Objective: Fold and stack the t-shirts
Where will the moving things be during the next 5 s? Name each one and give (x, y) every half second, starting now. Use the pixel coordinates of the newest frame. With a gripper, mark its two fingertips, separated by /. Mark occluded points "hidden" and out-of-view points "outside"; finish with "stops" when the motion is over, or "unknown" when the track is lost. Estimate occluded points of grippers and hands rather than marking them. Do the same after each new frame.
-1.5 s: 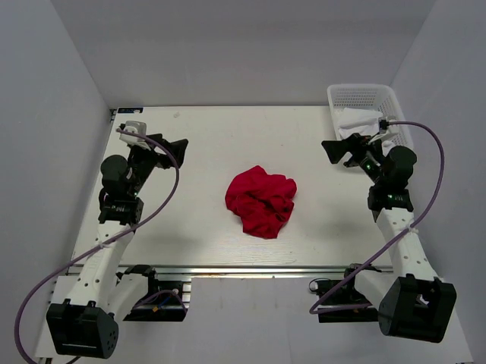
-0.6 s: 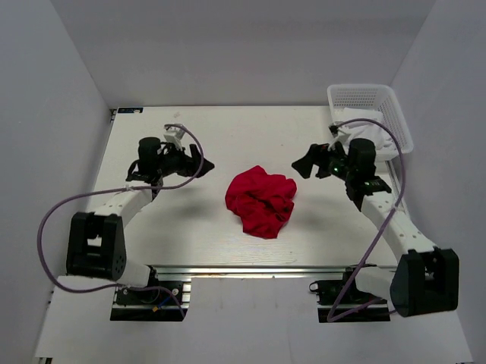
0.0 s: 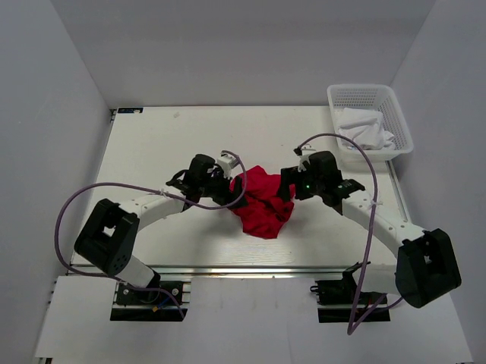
red t-shirt: (261, 200) (263, 179) (265, 158) (262, 136) (247, 133) (247, 126) (233, 71) (235, 131) (237, 157) stops
robot's left gripper: (235, 197)/(248, 204) (243, 197)/(243, 197) (221, 155)/(221, 155) (178, 114)/(178, 114) (154, 84)/(154, 84) (167, 61)/(167, 61) (132, 32)/(132, 32) (186, 135)/(186, 135) (224, 203)/(224, 203) (221, 199)/(238, 208) (197, 147)/(220, 146)
robot's right gripper: (277, 193)/(297, 188) (281, 197)/(281, 197) (306, 145)/(306, 145) (336, 104)/(336, 104) (343, 73)/(343, 73) (315, 52)/(315, 52) (308, 12)/(308, 12) (293, 123)/(293, 123) (307, 163)/(307, 163) (299, 169)/(323, 169) (281, 173)/(304, 170)

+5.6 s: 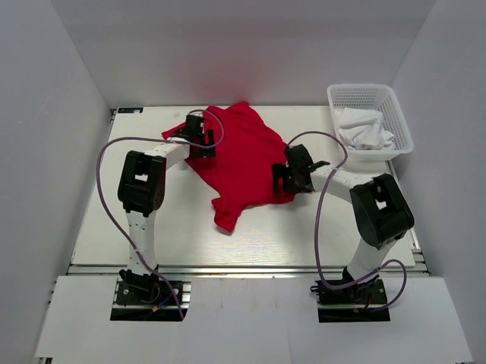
red t-shirt: (238, 159) (241, 156) (239, 169) (239, 169) (239, 169) (239, 169) (239, 169) (237, 162) (245, 148) (255, 127) (256, 135)
robot's left gripper: (191, 157)/(211, 155) (197, 174)/(217, 172) (203, 202)/(223, 201) (147, 204)/(169, 192) (154, 209)/(169, 200) (167, 203)/(167, 203) (167, 205)/(167, 205) (161, 179)/(161, 179) (136, 108)/(136, 108) (104, 67)/(104, 67) (79, 75)/(79, 75)
robot's right gripper: (275, 191)/(296, 191) (286, 166)/(306, 169) (286, 150)/(306, 151) (293, 176)/(314, 179) (297, 183)/(320, 186) (302, 200)/(326, 204) (298, 220)/(304, 220) (304, 190)/(304, 190) (343, 110)/(343, 110) (397, 51)/(397, 51) (427, 32)/(427, 32)

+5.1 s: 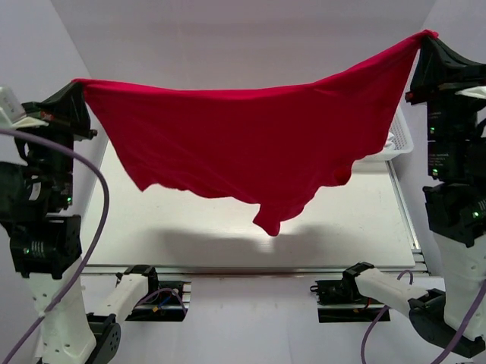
red t-shirt: (256, 136) (267, 154) (265, 180) (253, 187) (241, 181) (241, 177) (242, 172) (240, 170) stops
robot's left gripper: (76, 79)/(76, 79) (65, 101)/(65, 101) (72, 124)/(72, 124) (109, 130)/(109, 130) (130, 129)/(130, 129) (143, 126)/(143, 126) (150, 116)/(150, 116) (160, 117)/(160, 117) (156, 114)/(172, 104) (153, 122)/(172, 112) (151, 200)/(169, 185)
robot's right gripper: (431, 33)/(431, 33) (473, 56)/(473, 56) (439, 85)/(439, 85) (382, 96)/(382, 96) (341, 96)/(341, 96) (321, 94)/(321, 94) (311, 88)/(311, 88) (303, 87)/(303, 87) (282, 102)/(301, 101) (286, 108)/(308, 107) (284, 178)/(305, 178)

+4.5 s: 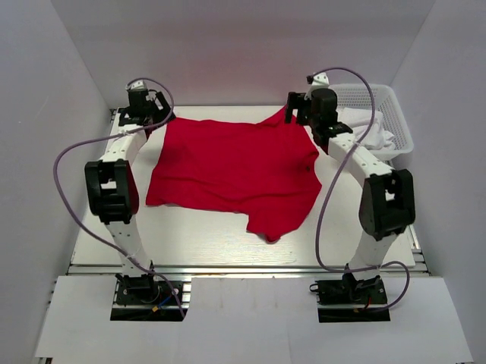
red t-shirt: (239, 168) (239, 168) (239, 168) (239, 169) (242, 176) (242, 178) (242, 178) (242, 179) (243, 180) (242, 179) (241, 175)
robot's left gripper: (153, 125)/(172, 116) (151, 202)/(168, 187) (159, 192)/(177, 178) (162, 192)/(179, 178) (157, 217)/(175, 202) (145, 227)/(163, 210) (153, 234)/(158, 229) (157, 227)/(157, 227) (155, 220)/(155, 220) (157, 215)/(157, 215) (156, 190)/(156, 190)
robot's right gripper: (286, 112)/(308, 111) (284, 179)/(305, 180) (278, 195)/(298, 196) (289, 195)/(310, 200) (297, 196)/(319, 201) (272, 213)/(292, 203) (273, 243)/(291, 231) (290, 244)/(290, 244) (289, 255)/(289, 255) (283, 231)/(283, 231) (285, 203)/(285, 203)

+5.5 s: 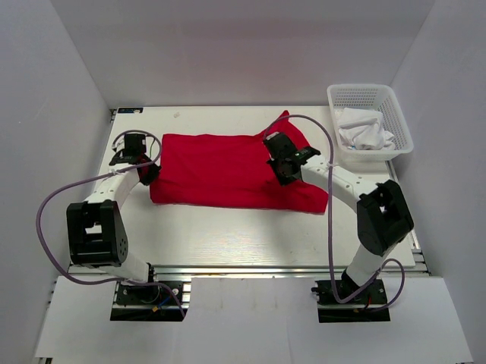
red t-shirt: (241, 169) (241, 167) (241, 167) (241, 167) (241, 172) (241, 192) stops
robot's left gripper: (156, 177)/(156, 177) (157, 169)/(157, 169) (148, 163)/(164, 148) (161, 167)/(179, 155) (169, 186)/(187, 175) (161, 213)/(180, 199) (153, 178)/(172, 165) (148, 166)/(167, 155) (149, 165)/(165, 156) (162, 161)/(162, 161) (163, 161)/(163, 161)
robot's right gripper: (287, 179)/(287, 179) (287, 168)/(287, 168) (278, 158)/(298, 149) (275, 173)/(296, 167) (284, 193)/(305, 193) (281, 216)/(302, 214) (274, 196)/(295, 195) (275, 150)/(296, 150) (272, 134)/(292, 136) (274, 137)/(291, 140) (276, 133)/(284, 135)

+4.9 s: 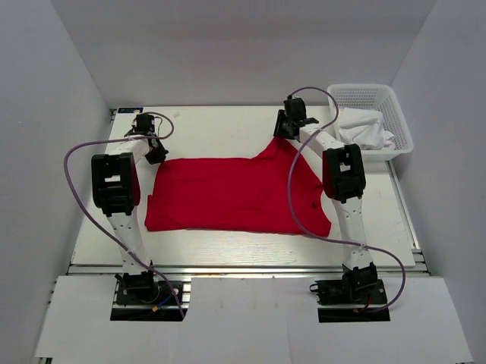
red t-shirt: (240, 193) (240, 193) (240, 193) (240, 194) (241, 196) (242, 203) (244, 208) stops
robot's left gripper: (163, 161)/(163, 161) (163, 161)/(163, 161) (162, 161)/(162, 161) (162, 162)/(162, 162) (156, 163)/(156, 163) (153, 177)/(153, 177) (153, 193)/(153, 193) (138, 214)/(157, 197) (147, 200)/(164, 186) (151, 216)/(162, 206) (159, 213)/(159, 213)
robot's right gripper: (276, 134)/(283, 135) (275, 132)/(287, 133) (270, 135)/(281, 136) (280, 136)/(280, 136) (297, 143)/(297, 143) (305, 175)/(305, 175) (307, 197)/(307, 197) (299, 216)/(322, 219) (285, 192)/(307, 194) (279, 196)/(300, 198) (278, 196)/(299, 197)

